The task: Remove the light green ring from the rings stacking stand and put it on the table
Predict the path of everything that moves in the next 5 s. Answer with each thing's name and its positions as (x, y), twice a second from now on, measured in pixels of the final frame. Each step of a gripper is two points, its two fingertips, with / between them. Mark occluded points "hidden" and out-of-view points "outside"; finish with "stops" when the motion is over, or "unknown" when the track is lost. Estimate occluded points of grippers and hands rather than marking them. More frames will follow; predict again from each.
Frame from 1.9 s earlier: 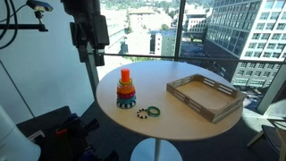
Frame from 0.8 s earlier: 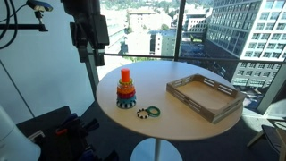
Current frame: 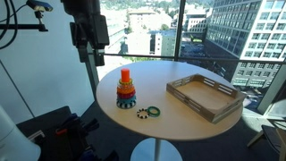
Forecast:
gripper: (99, 67)/(85, 63) (99, 67)/(85, 63) (101, 62)/(86, 60) (108, 53)/(93, 50) (119, 56)/(104, 52) (120, 60)/(106, 57) (120, 61)/(106, 57) (122, 61)/(107, 58) (128, 63)/(115, 59) (129, 64)/(116, 60) (130, 64)/(116, 60)

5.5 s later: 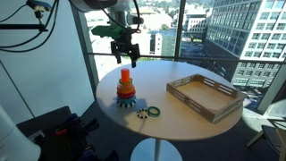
light green ring: (126, 81) (126, 81) (126, 81) (126, 81) (126, 81) (126, 81) (126, 81) (125, 81) (124, 77) (123, 72) (124, 66)
gripper: (133, 68)/(120, 64) (134, 75)/(121, 71) (133, 78)/(120, 73) (133, 79)/(120, 74) (133, 81)/(120, 76) (133, 81)/(121, 76) (133, 81)/(121, 77) (132, 83)/(123, 79) (132, 81)/(123, 77) (131, 74)/(121, 70) (132, 66)/(122, 63)

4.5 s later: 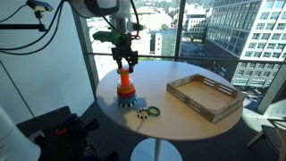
light green ring: (123, 71) (124, 66) (129, 67) (135, 75) (142, 83) (148, 91) (148, 97) (150, 105) stops
gripper: (131, 73)/(121, 70) (132, 66)/(122, 63) (137, 68)/(127, 64) (142, 76)/(132, 71) (148, 87)/(138, 81) (155, 94)/(145, 88) (155, 100)/(145, 94) (154, 104)/(143, 96) (153, 100)/(141, 93) (155, 89)/(143, 83) (151, 79)/(138, 73)

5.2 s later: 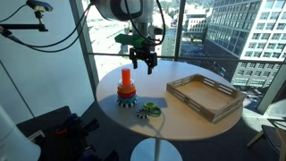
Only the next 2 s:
gripper: (149, 74)/(136, 69) (140, 66)/(127, 61) (134, 62)/(121, 57) (128, 61)/(116, 57) (123, 59)/(112, 55)

